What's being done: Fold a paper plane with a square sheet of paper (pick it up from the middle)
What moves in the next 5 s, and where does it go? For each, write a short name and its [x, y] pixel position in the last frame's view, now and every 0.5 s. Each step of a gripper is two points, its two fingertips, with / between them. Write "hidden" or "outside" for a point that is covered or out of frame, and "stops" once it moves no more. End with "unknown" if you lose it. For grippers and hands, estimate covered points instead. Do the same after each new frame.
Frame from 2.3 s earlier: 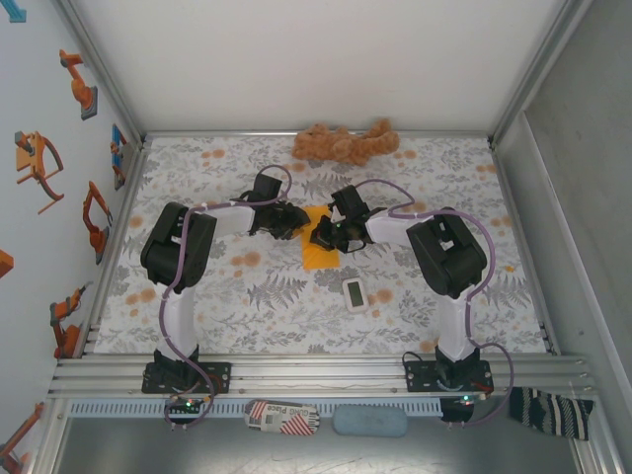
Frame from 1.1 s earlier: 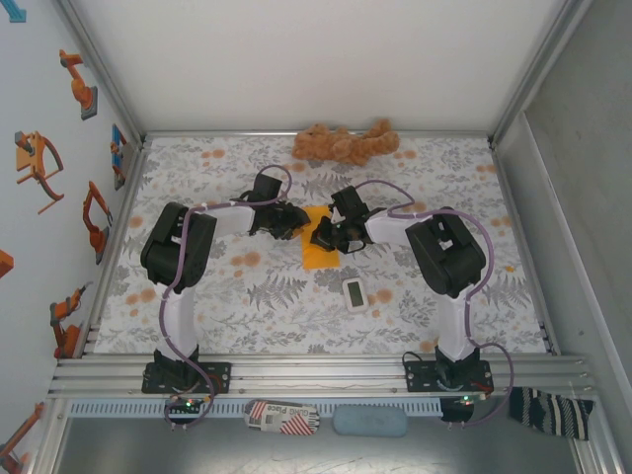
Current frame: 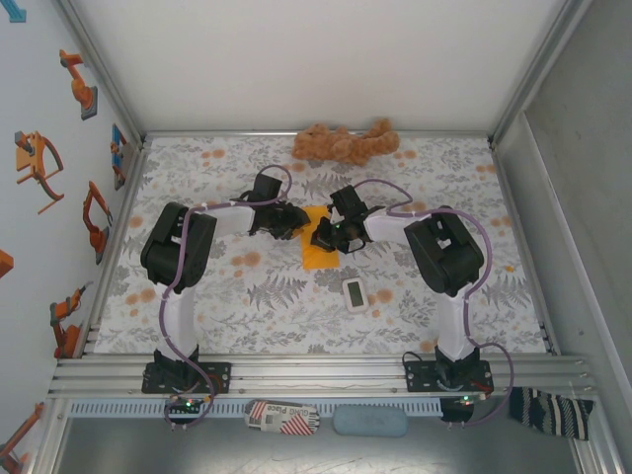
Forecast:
robot's left gripper: [303, 230]/[309, 225] [303, 230]/[309, 225] [275, 221]/[283, 213] [269, 230]/[278, 222] [298, 233]/[300, 231] [305, 236]/[306, 236] [302, 241]/[302, 241] stops
robot's right gripper: [311, 245]/[311, 245] [311, 245]/[311, 245] [306, 241]/[312, 245] [301, 237]/[312, 244] [309, 243]/[310, 244] [310, 244]/[310, 244] [309, 244]/[310, 244] [311, 238]/[311, 238] [314, 241]/[315, 241] [334, 228]/[335, 228] [328, 226]/[328, 226]

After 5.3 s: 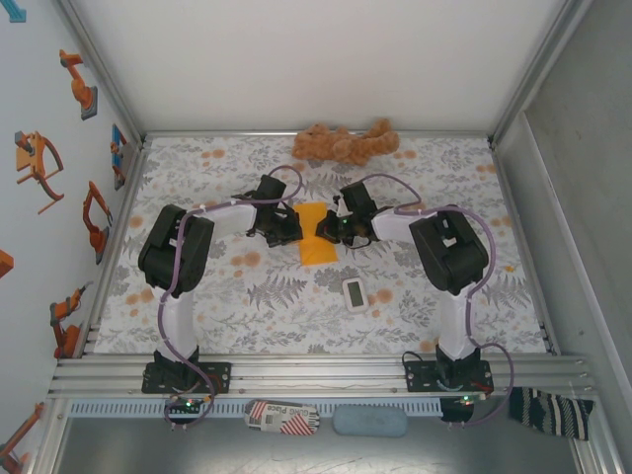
robot's left gripper: [300, 239]/[300, 239] [299, 240]/[300, 239] [299, 239]/[300, 239] [299, 238]/[300, 238] [305, 227]/[307, 227] [315, 242]/[316, 242] [314, 250]/[314, 250] stops
robot's right gripper: [316, 234]/[316, 234] [325, 231]/[325, 231] [328, 222]/[328, 222] [315, 237]/[316, 237] stops

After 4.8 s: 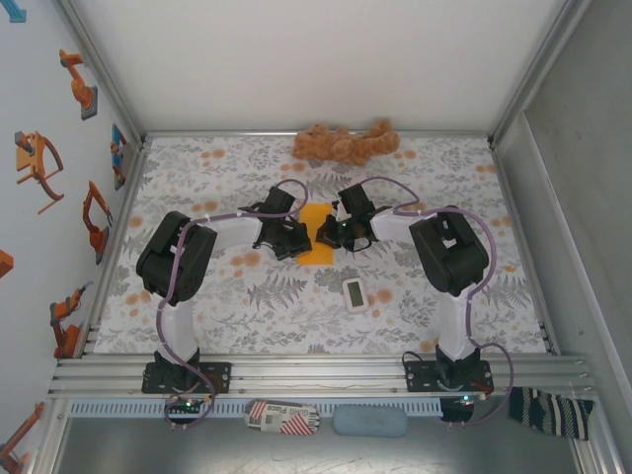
robot's left gripper: [310, 251]/[310, 251] [310, 250]/[310, 250] [307, 254]/[311, 252] [310, 255]/[314, 252] [310, 257]/[314, 255] [307, 254]/[311, 252] [298, 249]/[304, 246] [291, 257]/[301, 254] [294, 256]/[302, 255] [295, 256]/[304, 256] [299, 256]/[306, 255]

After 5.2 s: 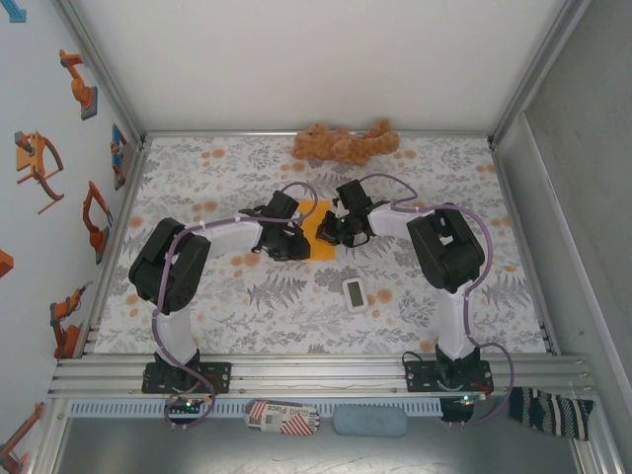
robot's left gripper: [299, 255]/[307, 255] [299, 256]/[304, 256] [299, 256]/[303, 256] [299, 257]/[303, 256] [298, 256]/[302, 256] [306, 241]/[306, 241] [305, 248]/[306, 248] [306, 251]/[306, 250] [304, 252]/[304, 252] [298, 260]/[298, 259] [308, 254]/[308, 253]
robot's right gripper: [317, 238]/[317, 238] [317, 237]/[317, 237] [316, 234]/[316, 234] [305, 240]/[305, 240] stops

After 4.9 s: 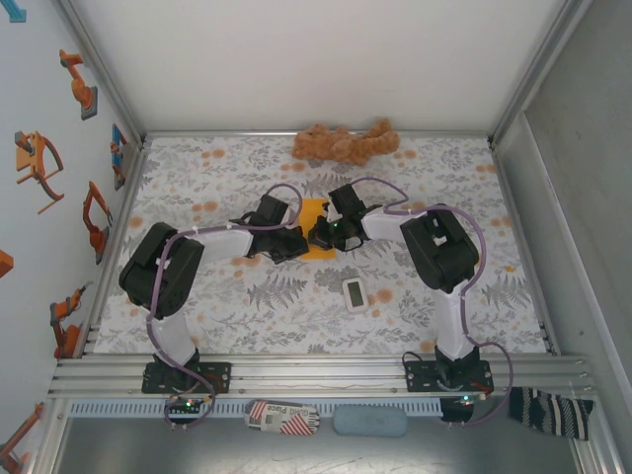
robot's left gripper: [308, 251]/[309, 251] [304, 255]/[305, 255] [304, 242]/[305, 242] [306, 241]/[307, 241] [303, 249]/[304, 249] [304, 251]/[305, 251] [304, 251]/[304, 251] [303, 251]/[304, 251] [306, 244]/[309, 242] [307, 230]/[312, 228] [304, 235]/[309, 232]
robot's right gripper: [308, 244]/[308, 244] [308, 243]/[308, 243] [308, 244]/[308, 244] [308, 242]/[309, 243] [308, 242]/[309, 243] [308, 242]/[309, 242] [310, 243]/[310, 243] [328, 236]/[328, 236] [352, 222]/[352, 223] [331, 230]/[340, 237] [326, 233]/[334, 240]

